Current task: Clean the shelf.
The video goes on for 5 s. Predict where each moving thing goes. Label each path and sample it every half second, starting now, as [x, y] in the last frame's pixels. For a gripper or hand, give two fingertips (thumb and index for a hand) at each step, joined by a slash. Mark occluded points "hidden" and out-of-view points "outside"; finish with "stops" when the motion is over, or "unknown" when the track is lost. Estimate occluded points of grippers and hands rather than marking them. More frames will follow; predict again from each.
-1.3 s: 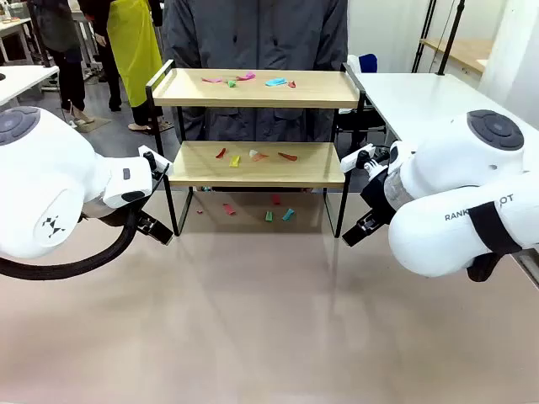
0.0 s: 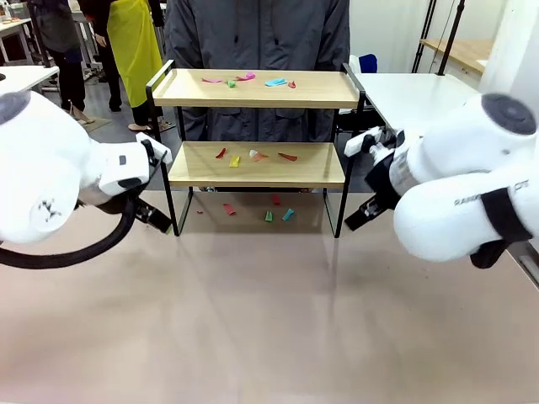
robot's left gripper: [167, 228]/[138, 210] [118, 191]/[106, 172] [98, 195]/[98, 173] [93, 199]/[93, 176] [86, 180]/[89, 160] [59, 168]/[64, 148] [63, 164]/[67, 145] stops
robot's right gripper: [377, 201]/[347, 220] [422, 148]/[396, 166] [452, 156]/[441, 174] [450, 155]/[437, 173] [488, 137]/[478, 152] [489, 136]/[485, 148] stops

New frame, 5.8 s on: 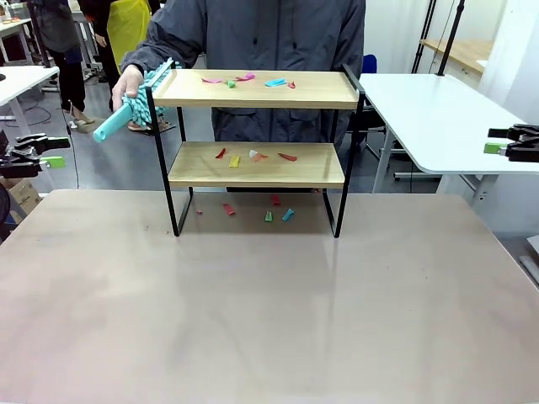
hand on the left: [131, 96]/[117, 111] [129, 97]/[115, 112] [126, 96]/[113, 112] [124, 93]/[111, 109] [123, 92]/[109, 108] [122, 93]/[109, 109] stops
robot's left gripper: [65, 162]/[70, 143] [62, 156]/[67, 136] [30, 85]/[30, 65] [21, 58]/[5, 42] [82, 76]/[57, 69] [79, 76]/[55, 68] [100, 93]/[60, 79] [116, 123]/[78, 111] [124, 136]/[86, 126] [110, 135]/[100, 133] [106, 137]/[98, 136]

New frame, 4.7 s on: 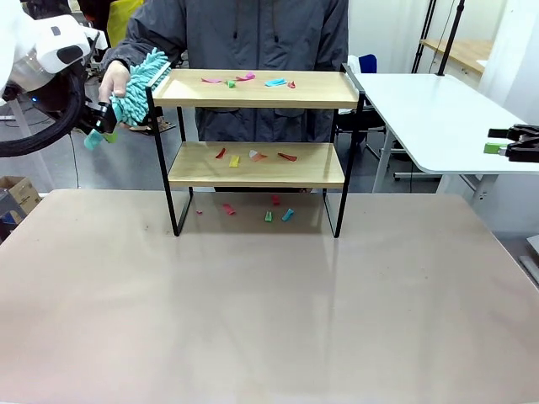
turquoise microfiber duster: [130, 96] [130, 98] [129, 101] [129, 104] [118, 104] [80, 117] [43, 159] [21, 210] [24, 217] stops
hand on the left: [119, 95]/[104, 108] [119, 94]/[106, 108] [128, 112]/[124, 125] outside outside outside outside outside outside outside outside
hand on the right: outside outside outside outside outside outside outside outside outside [291, 142]/[296, 151] [275, 86]/[278, 91]
robot's left gripper: [115, 138]/[94, 133] [101, 137]/[95, 136] [100, 137]/[94, 136] [100, 138]/[94, 137] [93, 138]/[88, 137] outside outside outside outside outside outside

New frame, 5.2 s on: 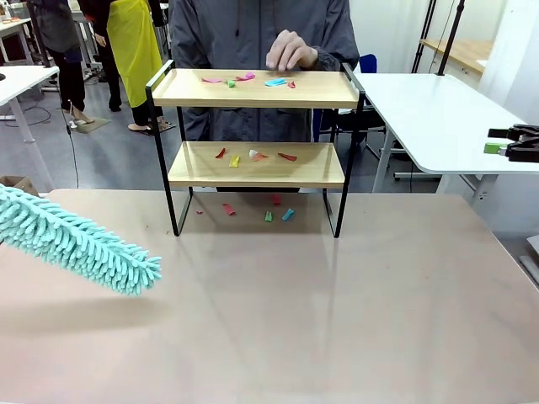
turquoise microfiber duster: [22, 219] [22, 219] [22, 219] [56, 168] [150, 84] [236, 20] [279, 15] [311, 19] [327, 31] [339, 33] [347, 54]
hand on the right: [268, 64]/[271, 67] [267, 72]/[270, 76] [267, 72]/[270, 76] [268, 72]/[271, 76] [277, 84]/[281, 90] [291, 137]/[295, 146] outside outside outside outside outside
robot's left gripper: outside outside outside outside outside outside outside [250, 13]/[241, 11] [318, 44]/[306, 43] [362, 41]/[351, 42] [371, 66]/[361, 66]

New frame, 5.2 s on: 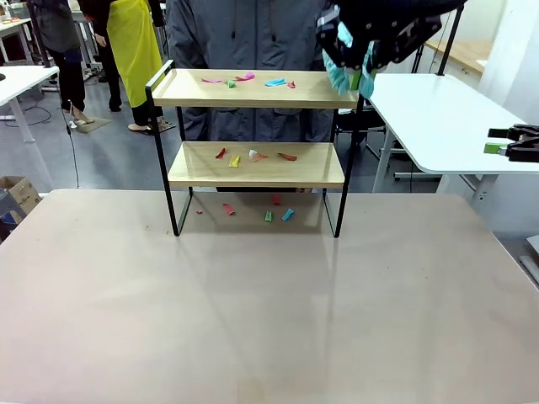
turquoise microfiber duster: [350, 62] [343, 76] [318, 78] [273, 78] [211, 82] [154, 63] [138, 54] [139, 48] [160, 32] [183, 68] [163, 173]
pink paper scrap: [211, 80] [211, 80] [211, 80] [205, 80] [192, 81] [160, 226] stops
green paper scrap: [231, 83] [231, 83] [231, 83] [221, 84] [203, 84] [161, 221] stops
magenta paper scrap: [246, 77] [246, 77] [246, 77] [246, 77] hidden [193, 229] stops
blue paper scrap: [275, 82] [275, 82] [275, 82] [275, 82] hidden [168, 213] stops
robot's left gripper: [366, 81]/[357, 81] [353, 110]/[344, 110] [340, 106]/[332, 106] [284, 103]/[276, 103] [212, 106]/[203, 105] [143, 90]/[133, 86] [143, 72]/[133, 68] [145, 76]/[136, 72] [133, 38]/[123, 34] [99, 76]/[95, 70] [45, 132]/[48, 124]

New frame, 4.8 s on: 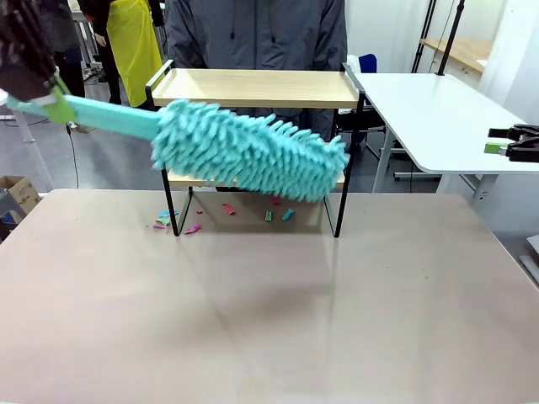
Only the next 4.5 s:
turquoise microfiber duster: [185, 140] [131, 224] [123, 233] [116, 242] [116, 242] [116, 242] [116, 242] [116, 242] [119, 242] [202, 225]
hand on the right: outside outside outside outside [259, 155]/[259, 167] [228, 196]/[232, 204] stops
robot's left gripper: [67, 116]/[68, 109] [22, 172]/[27, 165] [15, 198]/[20, 192] [16, 193]/[21, 187] [16, 193]/[21, 187] [16, 193]/[21, 187] [16, 193]/[21, 187] [16, 193]/[21, 187] [18, 194]/[23, 188] [103, 204]/[104, 197]

